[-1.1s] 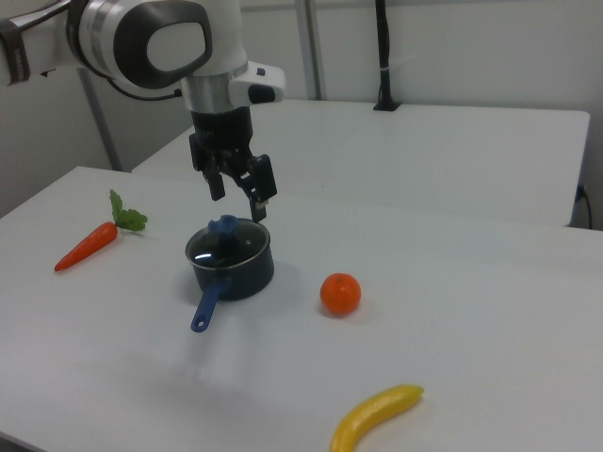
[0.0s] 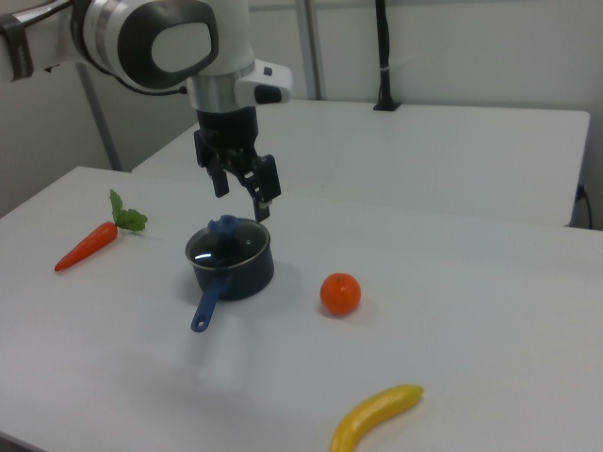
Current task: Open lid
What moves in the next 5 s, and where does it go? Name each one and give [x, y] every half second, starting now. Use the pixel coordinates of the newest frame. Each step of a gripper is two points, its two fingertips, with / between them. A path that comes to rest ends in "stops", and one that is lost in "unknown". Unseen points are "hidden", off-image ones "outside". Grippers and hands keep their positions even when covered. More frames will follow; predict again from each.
glass lid with blue knob: [227, 241] [227, 241] [227, 241] [227, 241] [227, 241] [227, 241] [227, 238] [227, 233] [227, 228] [258, 269] [289, 310]
gripper: [263, 217]/[225, 195] [257, 214]/[221, 193] [237, 209]/[210, 189] [234, 214]/[210, 195] [239, 230]/[216, 213] [232, 237]/[210, 222] [230, 237]/[212, 224] [229, 236]/[214, 224] [229, 221]/[214, 209] [263, 245]/[246, 231] [301, 304]/[282, 286]

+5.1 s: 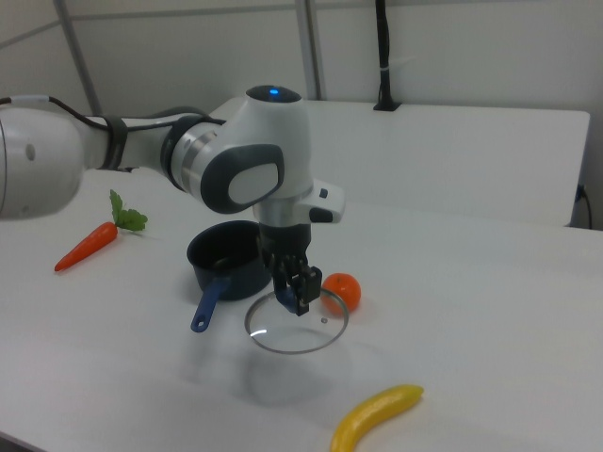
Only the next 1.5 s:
glass lid with blue knob: [296, 318] [299, 331] [302, 344] [303, 349]
gripper: [302, 310]/[283, 292] [304, 343]/[285, 325] [308, 346]/[288, 327] [313, 333]/[284, 307]

